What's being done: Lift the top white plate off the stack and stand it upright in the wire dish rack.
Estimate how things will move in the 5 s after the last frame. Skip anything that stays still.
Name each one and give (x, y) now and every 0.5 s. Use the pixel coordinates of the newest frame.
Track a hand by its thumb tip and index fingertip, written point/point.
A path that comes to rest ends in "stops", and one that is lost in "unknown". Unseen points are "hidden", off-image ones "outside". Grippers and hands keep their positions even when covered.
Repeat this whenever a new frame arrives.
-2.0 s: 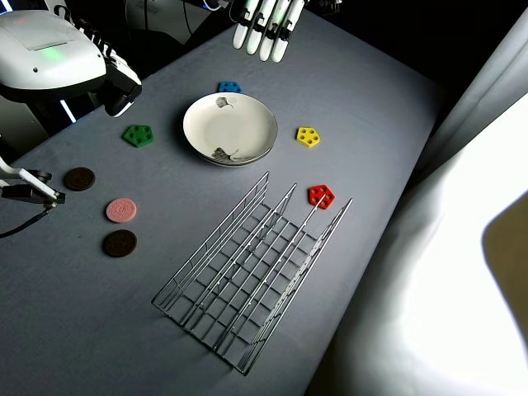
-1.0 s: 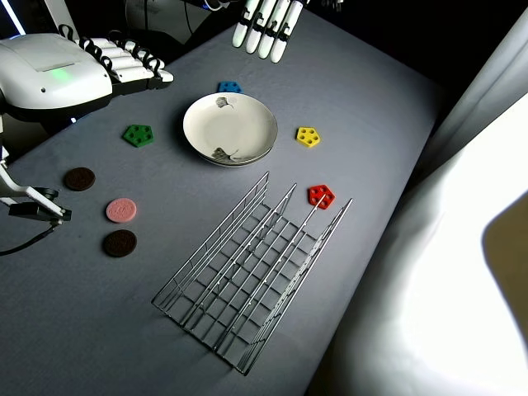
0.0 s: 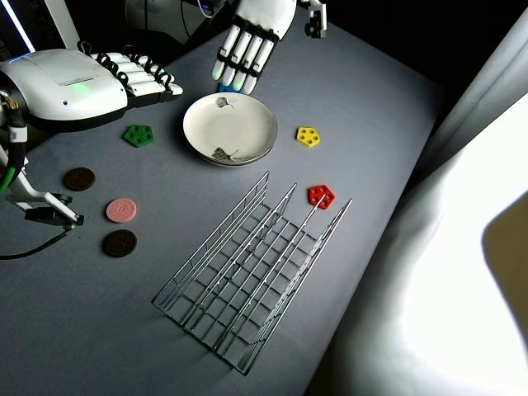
white plate with leaf pattern: (230, 127) (230, 127) (230, 127) (230, 127) (230, 127) (229, 129) (223, 130) (214, 131) stops
left robot hand: (119, 104)/(160, 69) (130, 120)/(171, 90) (135, 116)/(177, 83) (136, 112)/(174, 77) (139, 115)/(177, 78) (139, 112)/(175, 75) (147, 123)/(181, 85) (163, 135)/(191, 95) (171, 143)/(197, 106) (179, 151)/(202, 117) (186, 157)/(206, 125)
right robot hand: (208, 26)/(215, 78) (213, 38)/(216, 90) (218, 48)/(219, 102) (222, 54)/(227, 107) (225, 59)/(229, 111) (224, 60)/(228, 112) (217, 66)/(223, 118) (206, 75)/(211, 126) (203, 76)/(209, 128) (200, 77)/(206, 129) (198, 78)/(204, 130)

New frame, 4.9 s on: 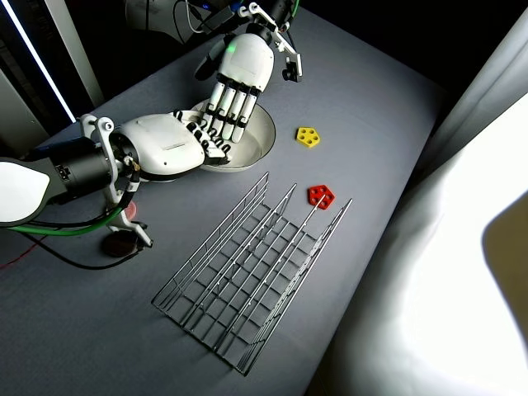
white plate with leaf pattern: (210, 132) (212, 134) (216, 132) (222, 127) (233, 122) (255, 121) (278, 129) (297, 136) (312, 140) (323, 144) (339, 158)
left robot hand: (186, 157)/(207, 125) (186, 156)/(203, 124) (190, 137)/(210, 110) (197, 124)/(220, 99) (209, 113)/(235, 89) (231, 106)/(260, 83) (253, 109)/(285, 87) (270, 114)/(305, 92) (284, 118)/(322, 94) (293, 118)/(332, 95) (307, 128)/(352, 104)
right robot hand: (198, 78)/(204, 130) (200, 78)/(206, 130) (210, 76)/(224, 130) (228, 66)/(251, 117) (244, 54)/(275, 102) (253, 45)/(286, 94) (253, 44)/(287, 93) (251, 43)/(285, 93) stops

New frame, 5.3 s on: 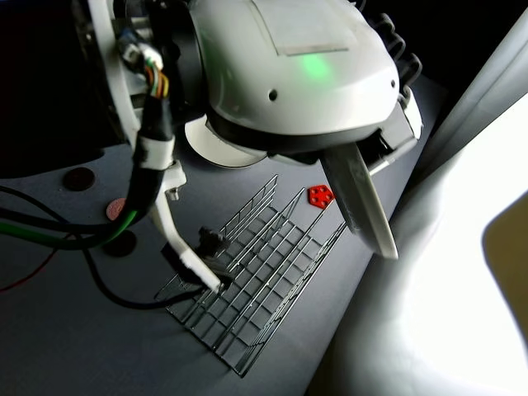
white plate with leaf pattern: (349, 167) (336, 153) (333, 198) (318, 111) (308, 111) (299, 104) (296, 101) (293, 116) (280, 142) (266, 165) (267, 174)
left robot hand: (316, 134)/(364, 110) (305, 120)/(347, 97) (299, 175)/(355, 151) (289, 95)/(340, 75) (280, 108)/(332, 92) (271, 108)/(323, 95) (267, 108)/(319, 100) (259, 123)/(309, 124) (243, 147)/(293, 151) (229, 170)/(278, 173) (231, 175)/(280, 182)

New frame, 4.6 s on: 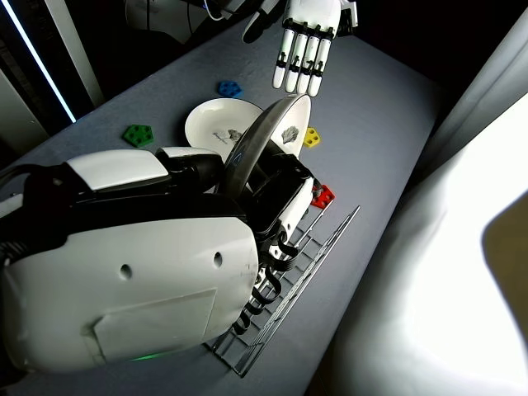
white plate with leaf pattern: (263, 168) (268, 176) (275, 206) (279, 229) (275, 243) (266, 257) (261, 262) (260, 263) (259, 267) (258, 270) (262, 273)
left robot hand: (226, 173)/(275, 177) (232, 176)/(281, 183) (241, 205)/(289, 209) (248, 228)/(293, 228) (249, 240)/(289, 238) (241, 252)/(280, 251) (235, 248)/(270, 252) (231, 235)/(273, 248) (227, 221)/(288, 247) (223, 208)/(302, 245) (226, 221)/(305, 247)

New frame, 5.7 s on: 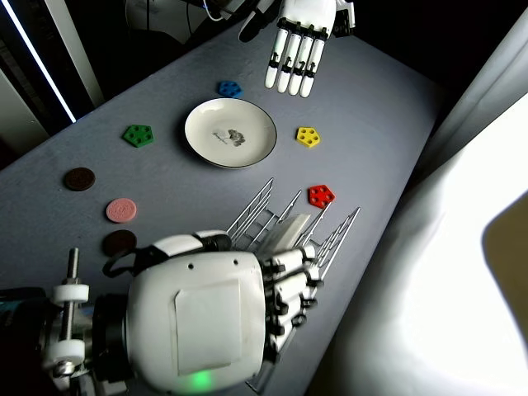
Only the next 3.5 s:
white plate with leaf pattern: (268, 276) (273, 280) (278, 283) stops
wire dish rack: (263, 285) (268, 290) (273, 295) stops
left robot hand: (229, 239)/(310, 251) (229, 244)/(319, 250) (229, 248)/(329, 249) (231, 250)/(347, 235) (227, 241)/(345, 223) (212, 211)/(316, 185) (190, 167)/(269, 132) (168, 122)/(222, 78)
right robot hand: (242, 40)/(269, 87) (242, 40)/(269, 86) (242, 40)/(268, 86) (243, 41)/(269, 86) (241, 40)/(267, 86) (239, 39)/(264, 85) (236, 38)/(260, 84) (234, 37)/(256, 83)

